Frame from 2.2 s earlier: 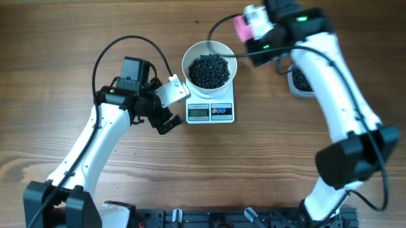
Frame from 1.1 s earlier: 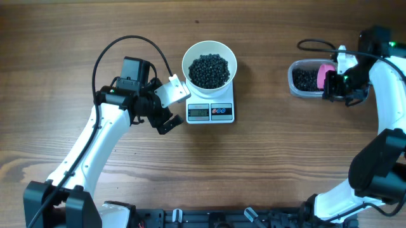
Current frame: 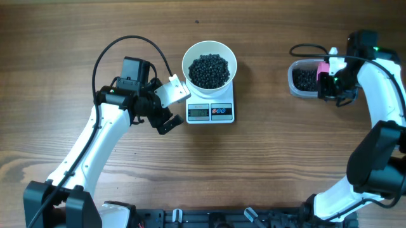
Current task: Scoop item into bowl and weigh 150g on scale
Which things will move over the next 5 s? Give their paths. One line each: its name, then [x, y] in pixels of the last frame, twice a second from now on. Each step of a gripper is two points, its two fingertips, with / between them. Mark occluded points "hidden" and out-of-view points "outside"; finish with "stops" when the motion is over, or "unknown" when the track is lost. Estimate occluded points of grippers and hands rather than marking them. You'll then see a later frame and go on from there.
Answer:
pink scoop with blue handle: [324, 74] [311, 77] [312, 80] [315, 68] [278, 51] [233, 51] [223, 52] [226, 46] [271, 43] [325, 58] [320, 77]
robot's right gripper: [319, 95]/[321, 95] [307, 98]/[309, 98] [311, 99]/[313, 99] [316, 88]/[317, 89] [276, 72]/[277, 72] [241, 75]/[243, 75] [230, 76]/[232, 75] [235, 68]/[236, 67] [277, 55]/[279, 55] [327, 87]/[329, 87] [318, 100]/[320, 100]

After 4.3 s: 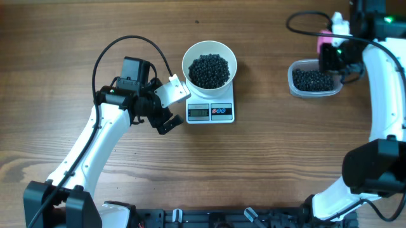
pink scoop with blue handle: [326, 46] [324, 76] [313, 79] [305, 81] [313, 79] [322, 68] [265, 53] [229, 46] [226, 54] [223, 58] [230, 49]
robot's right gripper: [324, 71]/[326, 71] [322, 97]/[324, 97] [310, 101]/[312, 101] [303, 102]/[305, 102] [317, 100]/[319, 100] [322, 89]/[322, 90] [269, 75]/[269, 76] [236, 71]/[237, 71] [232, 78]/[234, 78] [231, 80]/[232, 80] [238, 73]/[239, 73]

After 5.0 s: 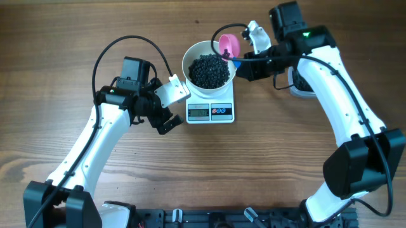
pink scoop with blue handle: [230, 49] [229, 48] [229, 48] [228, 50] [217, 58] [219, 57] hidden [261, 34] [331, 49] [315, 77] [309, 78]
robot's right gripper: [238, 73]/[239, 73] [236, 72]/[238, 72] [236, 72]/[237, 71] [233, 74]/[234, 73] [230, 77]/[232, 76] [230, 75]/[232, 74] [230, 74]/[232, 73] [264, 59]/[265, 58] [324, 74]/[326, 75] [312, 92]/[313, 92] [301, 92]/[303, 92]

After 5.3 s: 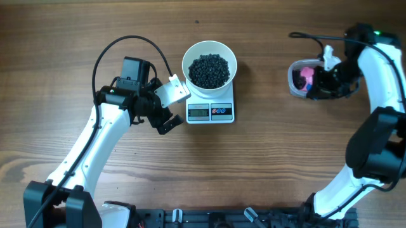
pink scoop with blue handle: [307, 79] [317, 68] [280, 59] [243, 50] [229, 50] [225, 52] [226, 51] [229, 45] [237, 45] [277, 48] [316, 50]
robot's right gripper: [310, 96]/[311, 97] [319, 87]/[320, 87] [298, 73]/[299, 73] [247, 70]/[248, 70] [235, 74]/[237, 74] [232, 76]/[234, 75] [235, 73]/[236, 72] [237, 69]/[238, 69] [237, 69]/[238, 68] [240, 67]/[241, 66] [321, 71]/[323, 71]

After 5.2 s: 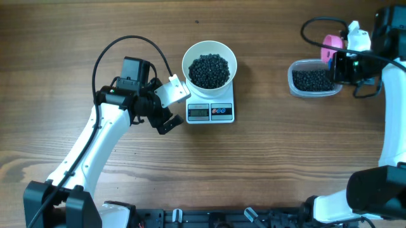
pink scoop with blue handle: [332, 51] hidden hidden [311, 87] [321, 89] [311, 88] [304, 86] [298, 83] stops
robot's right gripper: [330, 76]/[332, 76] [338, 82]/[340, 81] [328, 82]/[330, 82] [304, 82]/[315, 91] [302, 74]/[324, 93] [310, 54]/[332, 73] [309, 38]/[327, 57] [333, 26]/[349, 46] [357, 35]/[386, 52] [343, 77]/[392, 77] [322, 108]/[364, 110]

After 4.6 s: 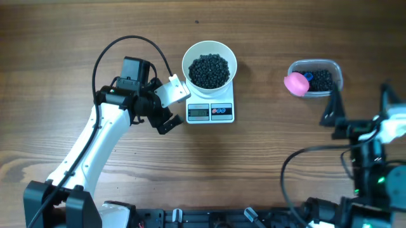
robot's left gripper: [169, 94]/[182, 121] [169, 94]/[182, 121] [169, 94]/[182, 121] [169, 94]/[182, 121] [169, 94]/[182, 121] [169, 96]/[182, 122] [168, 96]/[182, 123] [151, 92]/[179, 112] [137, 112]/[169, 125] [138, 120]/[168, 132] [137, 121]/[168, 133]
robot's right gripper: [335, 89]/[382, 88] [319, 109]/[360, 111] [309, 115]/[345, 117] stops

